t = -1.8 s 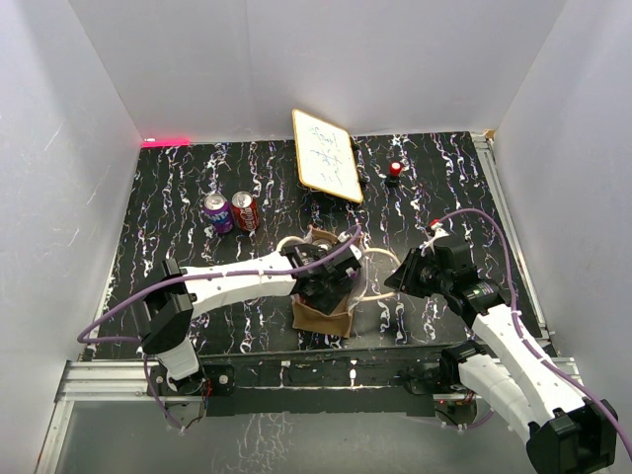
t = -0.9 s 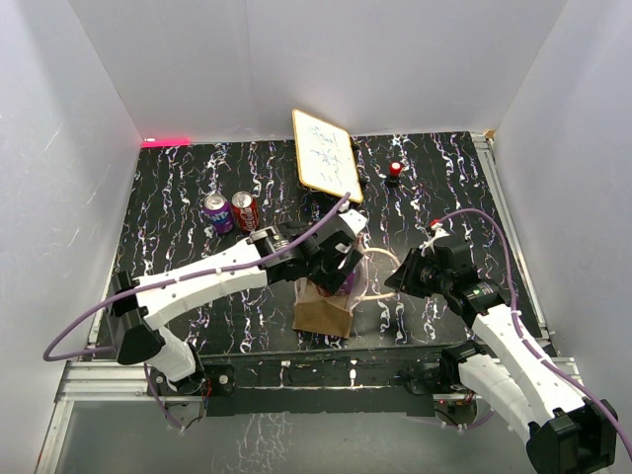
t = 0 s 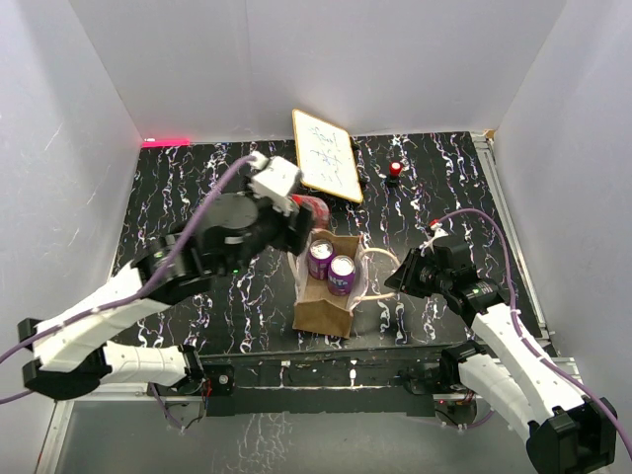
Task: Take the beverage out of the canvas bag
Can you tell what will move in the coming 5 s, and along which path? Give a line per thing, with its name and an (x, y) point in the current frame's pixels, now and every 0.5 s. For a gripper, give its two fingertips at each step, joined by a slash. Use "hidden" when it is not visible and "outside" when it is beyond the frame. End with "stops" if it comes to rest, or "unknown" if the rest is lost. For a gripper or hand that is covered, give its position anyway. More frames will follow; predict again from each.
red cola can: (308, 211) hidden (206, 231) (186, 212) (189, 216) stops
robot's left gripper: (288, 199)/(317, 217) (237, 212)/(267, 220) (182, 227)/(208, 222) (162, 207)/(184, 195) (171, 212)/(192, 202) (175, 217)/(196, 208) (175, 219)/(196, 210) (173, 218)/(198, 207) (172, 204)/(203, 189) (270, 215)/(298, 215) (339, 253)/(374, 268)

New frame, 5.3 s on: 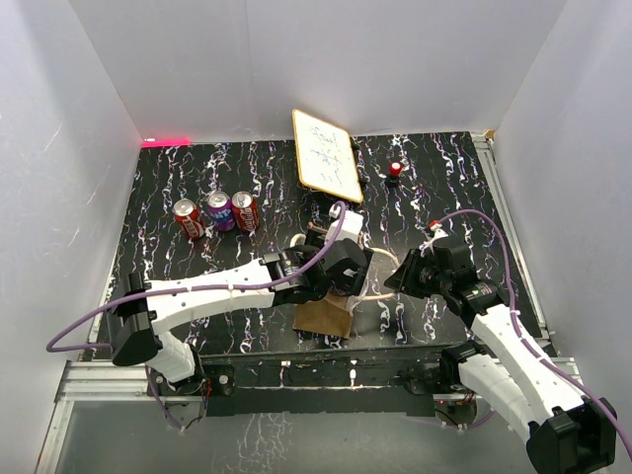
purple soda can: hidden hidden hidden (340, 274) (337, 274) (336, 269) (338, 264) (304, 217) (267, 175) hidden (212, 238)
robot's left gripper: (324, 261)/(358, 274) (320, 271)/(353, 282) (323, 269)/(355, 277) (323, 264)/(353, 272) (326, 264)/(349, 272) (321, 255)/(345, 264) (325, 254)/(349, 265) (339, 194)/(366, 209) (231, 190)/(264, 195) (209, 246)/(235, 248) (198, 234)/(222, 230)

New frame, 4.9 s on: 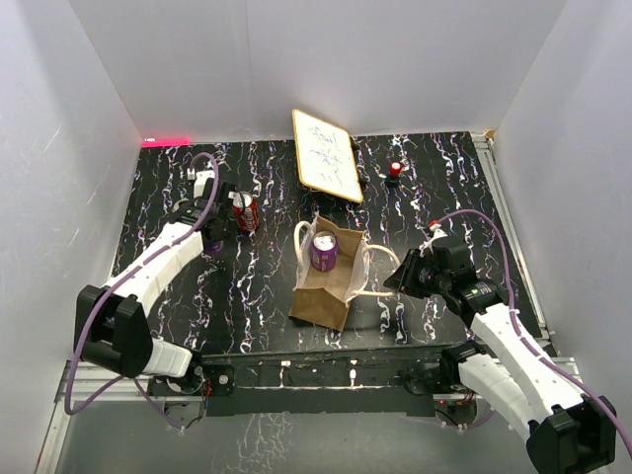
robot's left gripper: (197, 235)/(222, 230) (201, 237)/(225, 232) (203, 242)/(226, 237) (202, 243)/(225, 238) (198, 239)/(228, 232) (207, 223)/(239, 213) (239, 223)/(268, 217) (333, 239)/(362, 251) (324, 258)/(349, 269) (311, 261)/(341, 272) (310, 245)/(341, 253)

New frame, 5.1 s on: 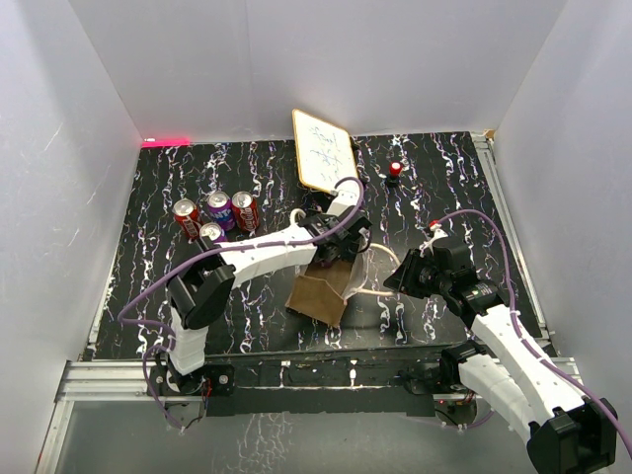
purple soda can: (325, 248) (326, 245) (327, 245) (328, 253) (339, 251) (333, 212) (257, 216) hidden hidden hidden hidden
robot's left gripper: (310, 242)/(341, 249) (310, 237)/(339, 244) (314, 234)/(337, 242) (310, 245)/(333, 252) (325, 239)/(348, 248) (318, 203)/(341, 218) (235, 212)/(265, 216) (211, 270)/(237, 264) (203, 267)/(226, 256) (200, 275)/(222, 262) (197, 277)/(218, 263)

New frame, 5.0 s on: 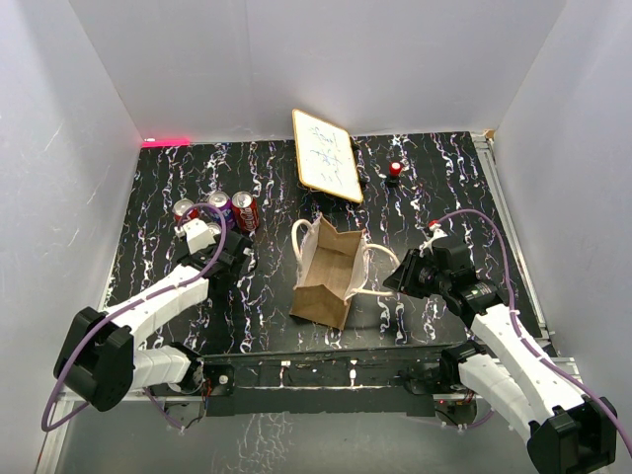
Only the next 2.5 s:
robot's left gripper: (197, 277)/(218, 263) (197, 277)/(220, 263) (201, 256)/(233, 237) (208, 219)/(244, 209) (190, 194)/(232, 194) (155, 178)/(200, 180)
robot's right gripper: (385, 282)/(390, 283) (385, 282)/(390, 283) (385, 282)/(390, 283) (373, 244)/(399, 249) (388, 215)/(422, 210) (441, 181)/(487, 167)

